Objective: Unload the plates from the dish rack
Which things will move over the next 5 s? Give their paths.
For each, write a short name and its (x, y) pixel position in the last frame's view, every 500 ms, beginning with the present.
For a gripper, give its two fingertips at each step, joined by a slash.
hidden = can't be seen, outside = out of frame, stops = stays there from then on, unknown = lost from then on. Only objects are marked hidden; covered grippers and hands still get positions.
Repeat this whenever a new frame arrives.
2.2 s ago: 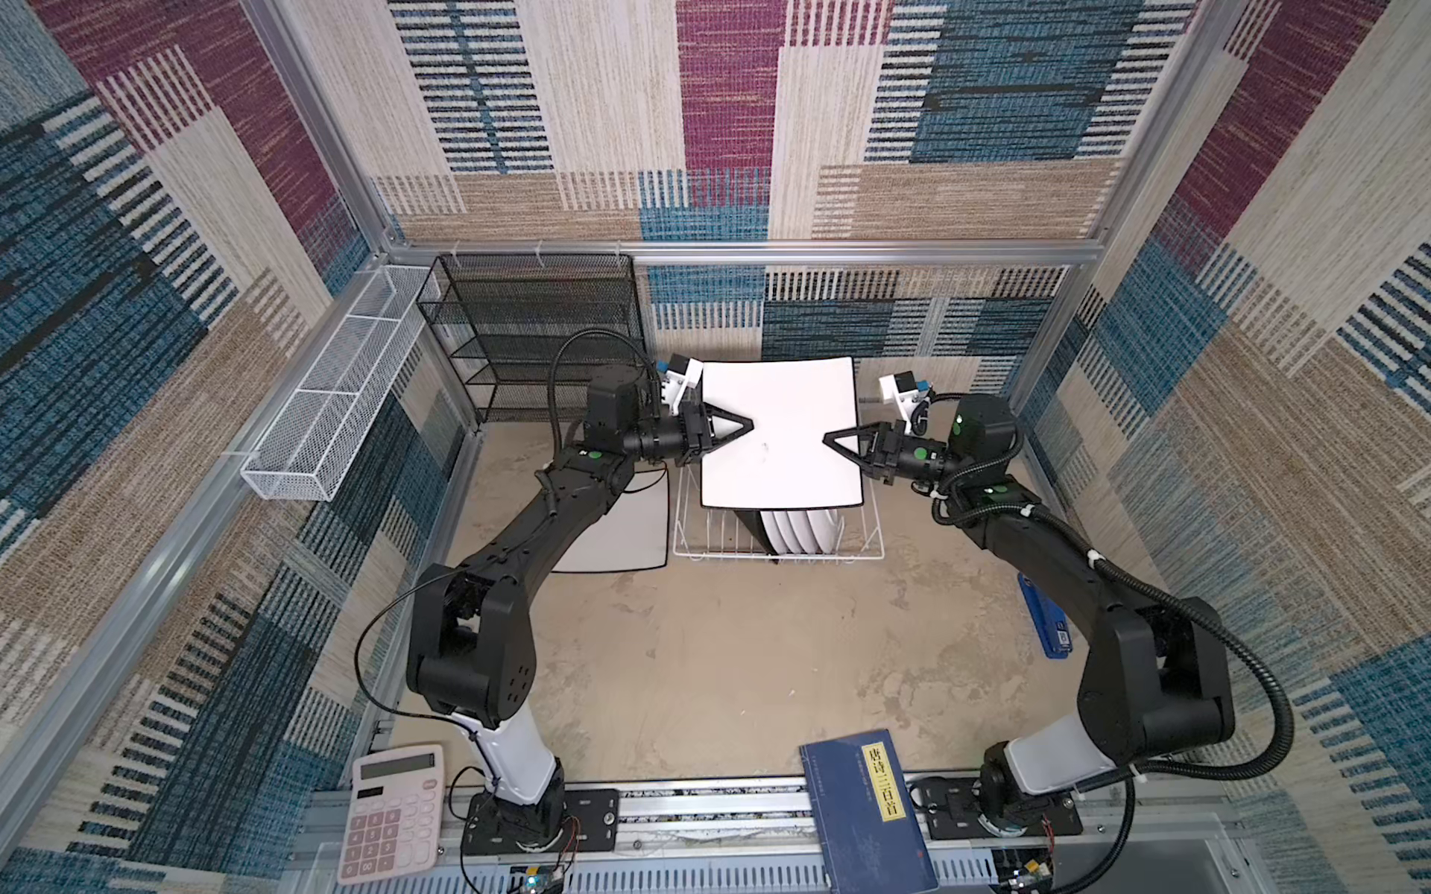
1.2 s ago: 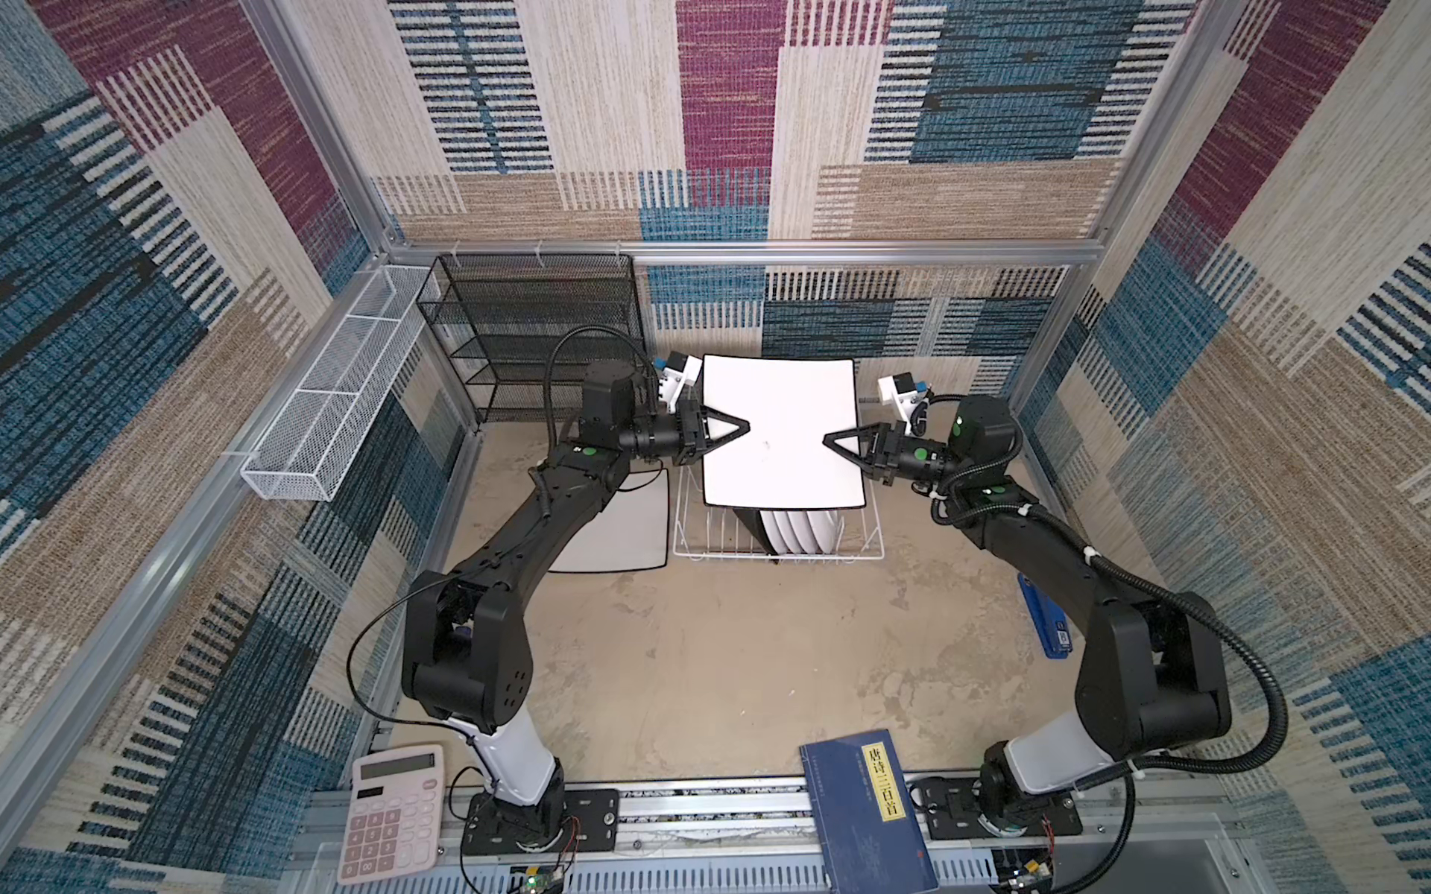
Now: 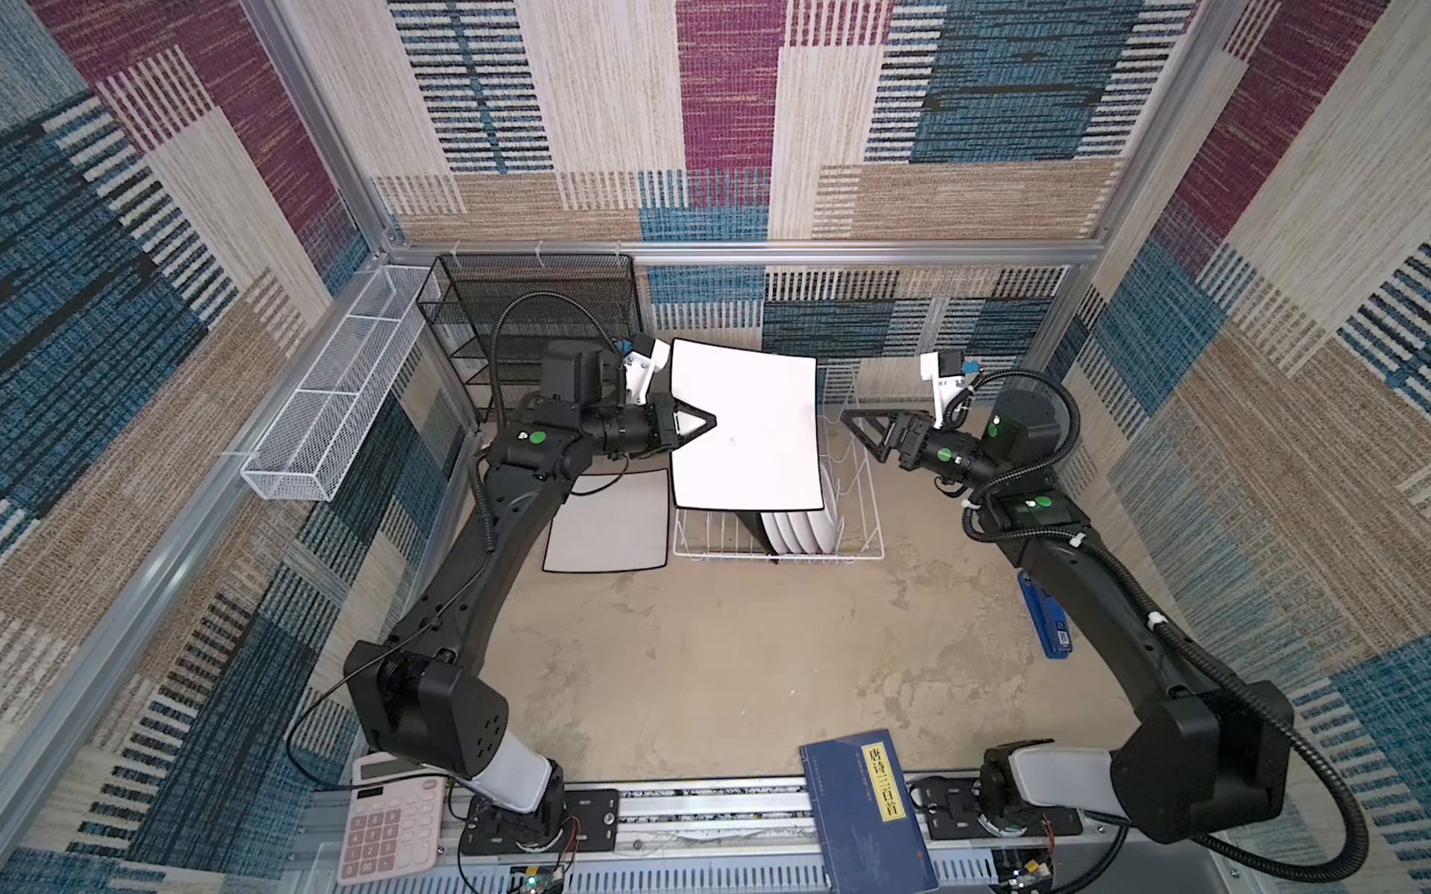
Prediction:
white square plate with black rim: (745, 429) (684, 431) (619, 458) (594, 480) (594, 493) (600, 497) (604, 500) (606, 502) stops
robot's left gripper: (711, 422)/(715, 420) (655, 423)/(662, 422) (594, 452)/(602, 451) (572, 468)/(580, 468) (574, 479)/(582, 479) (580, 481)/(586, 479) (586, 486)/(591, 483) (582, 490)/(586, 488) (583, 498)/(587, 495) (580, 502)/(584, 499) (576, 508)/(579, 504)
robot's right gripper: (844, 414)/(866, 414) (832, 441)/(861, 420) (792, 472)/(821, 442) (780, 485)/(809, 452) stops

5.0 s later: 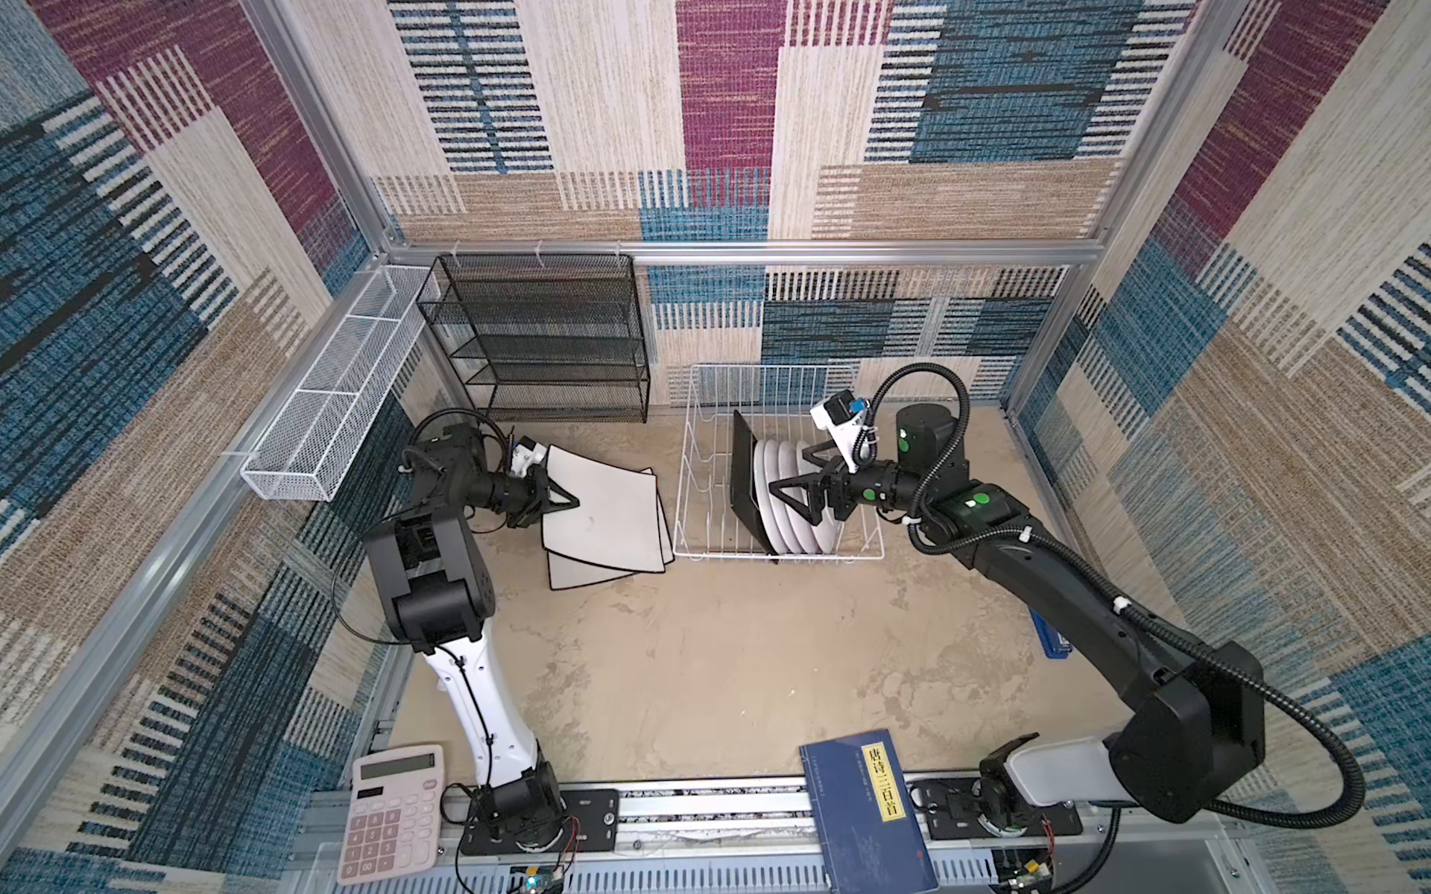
robot's left gripper: (576, 507)/(579, 504) (567, 512)/(571, 507) (558, 521)/(569, 510) (551, 526)/(563, 512) (543, 537)/(558, 523) (536, 532)/(553, 517) (530, 496)/(553, 479) (586, 457)/(621, 451) (670, 472)/(708, 473) (717, 465)/(749, 465) (731, 470)/(750, 469)
robot's right gripper: (770, 487)/(802, 455) (772, 490)/(803, 458) (772, 491)/(804, 458) (772, 491)/(803, 459) (772, 491)/(803, 459) (771, 491)/(802, 459) (773, 484)/(806, 452) (786, 477)/(825, 447) (796, 474)/(839, 447) stops

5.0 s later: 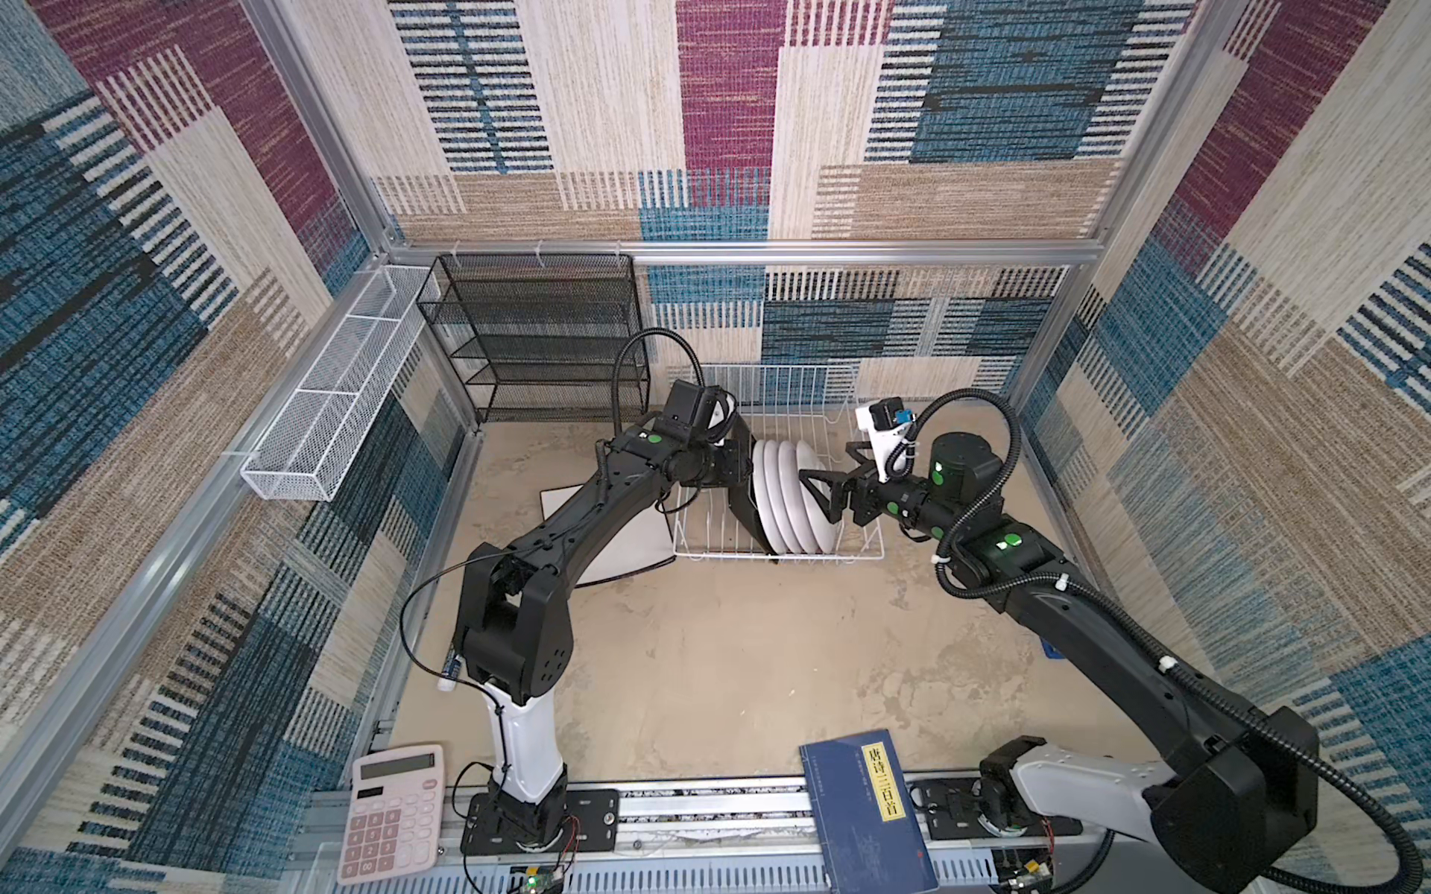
black square plate: (749, 483) (747, 483) (745, 478) (746, 483) (747, 488) (739, 479) (728, 466) (734, 460) (750, 460) (766, 460) (781, 460)
robot's left gripper: (731, 470)/(750, 469) (741, 468)/(751, 467) (750, 464)/(754, 463) (757, 466)/(761, 464) (746, 470)/(750, 468) (741, 456)/(745, 454) (729, 447)/(733, 446) (714, 416)/(719, 416) (726, 429)/(730, 432) (762, 490)/(764, 495) (785, 491)/(785, 496)
robot's right gripper: (800, 473)/(845, 448) (802, 471)/(847, 446) (803, 472)/(848, 446) (804, 471)/(850, 446) (804, 466)/(850, 441) (805, 461)/(852, 437) (804, 460)/(850, 438) (803, 448)/(849, 430) (841, 412)/(872, 415) (829, 408)/(848, 423) (821, 438)/(838, 453)

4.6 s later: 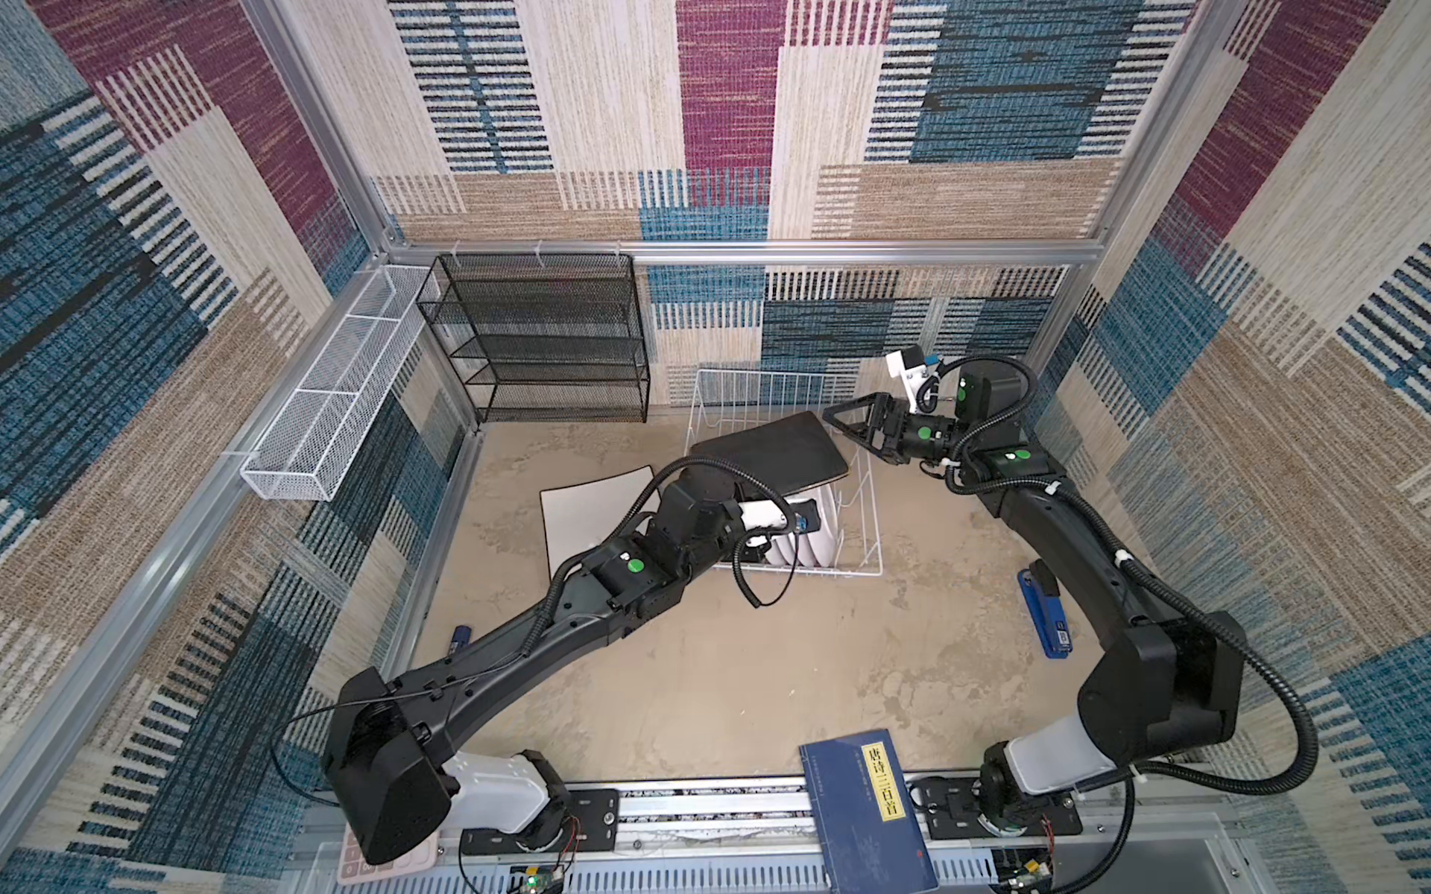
black square plate: (769, 460) (784, 460) (789, 458) (788, 453) (804, 440) (821, 431) (820, 434) (818, 438) stops
robot's left gripper: (769, 489)/(771, 494) (786, 494)/(786, 499) (790, 493)/(790, 498) (786, 480)/(788, 501) (770, 453)/(786, 504) (714, 434)/(761, 484) (683, 425)/(728, 433) (748, 439)/(771, 433) (778, 450)/(789, 445) stops
robot's right gripper: (825, 413)/(844, 430) (819, 441)/(834, 455) (824, 451)/(826, 455) (827, 447)/(829, 450) (842, 430)/(843, 433) (864, 425)/(866, 428) (861, 426)/(863, 430) (860, 428)/(861, 431) (857, 430)/(858, 433) (856, 428)/(857, 430) (855, 417)/(862, 433)

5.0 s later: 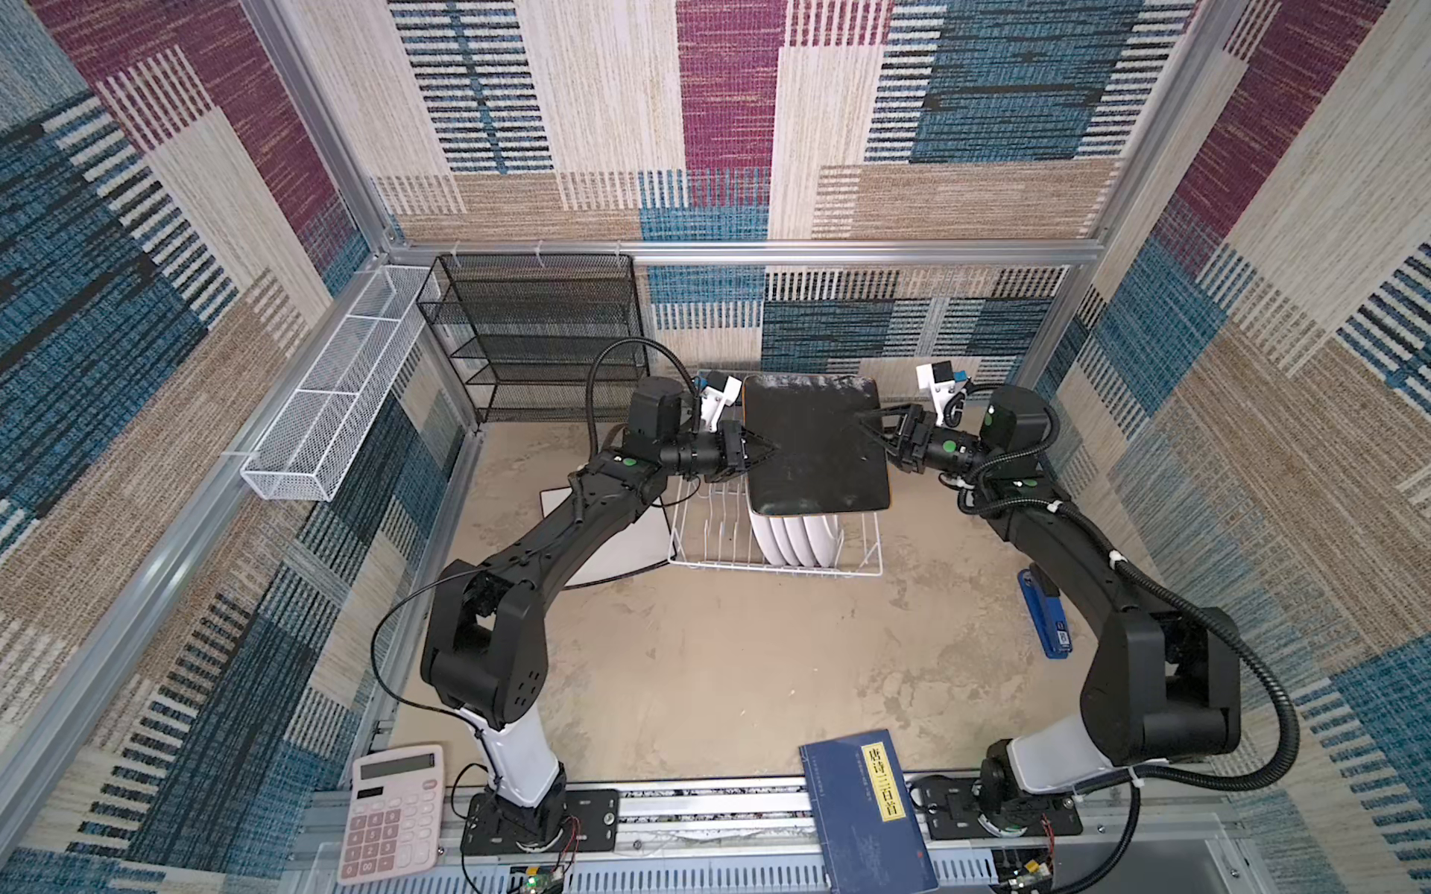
black square plate: (816, 449) (769, 411) (664, 421) (607, 450) (589, 473) (592, 480) (599, 493) (599, 496) (599, 504) (598, 512) (597, 519)
robot's left gripper: (778, 449)/(781, 447) (730, 418)/(735, 417) (625, 430)/(632, 429) (557, 453)/(565, 451) (561, 483)/(567, 480) (561, 487)/(566, 483) (569, 499)/(574, 495) (573, 501)/(577, 498) (571, 512)/(575, 508) (567, 528)/(574, 520) (557, 535)/(572, 520)
robot's right gripper: (855, 417)/(862, 433) (857, 411)/(875, 415) (798, 445)/(824, 422) (778, 468)/(806, 437) (773, 474)/(803, 445) (770, 477)/(798, 449) stops

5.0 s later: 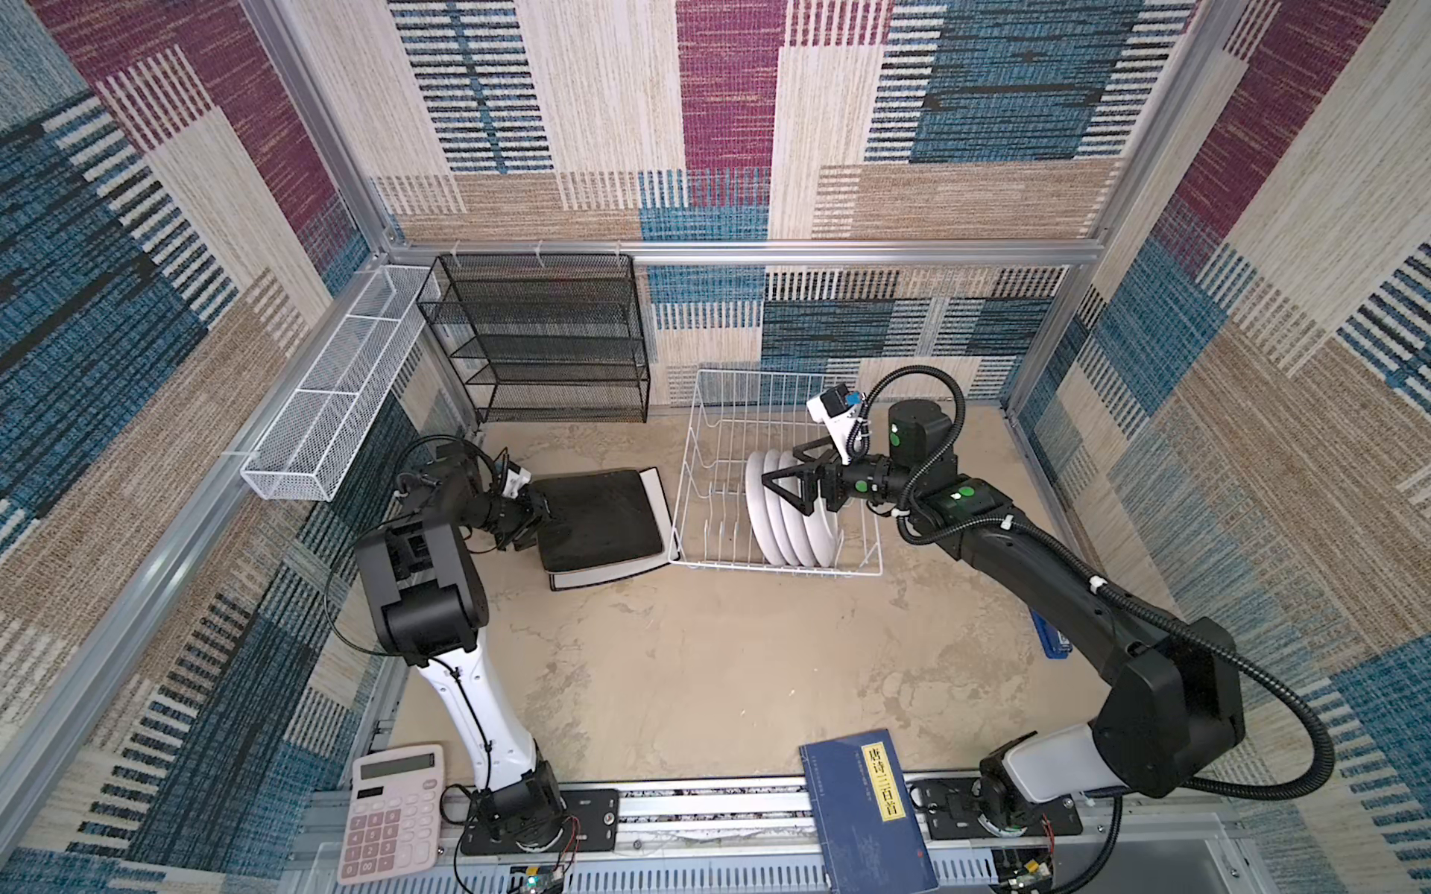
robot's left gripper: (557, 535)/(572, 520) (553, 535)/(571, 519) (548, 533)/(569, 515) (544, 491)/(571, 474) (617, 460)/(651, 454) (710, 503)/(741, 501) (739, 503)/(760, 500) (768, 499)/(772, 497) (779, 488)/(782, 487) stops
robot's right gripper: (763, 479)/(792, 453) (763, 479)/(792, 453) (762, 479)/(791, 453) (771, 473)/(805, 448) (792, 477)/(831, 451) (810, 502)/(852, 476) (818, 506)/(864, 481) (820, 503)/(866, 479) (824, 495)/(874, 470) stops

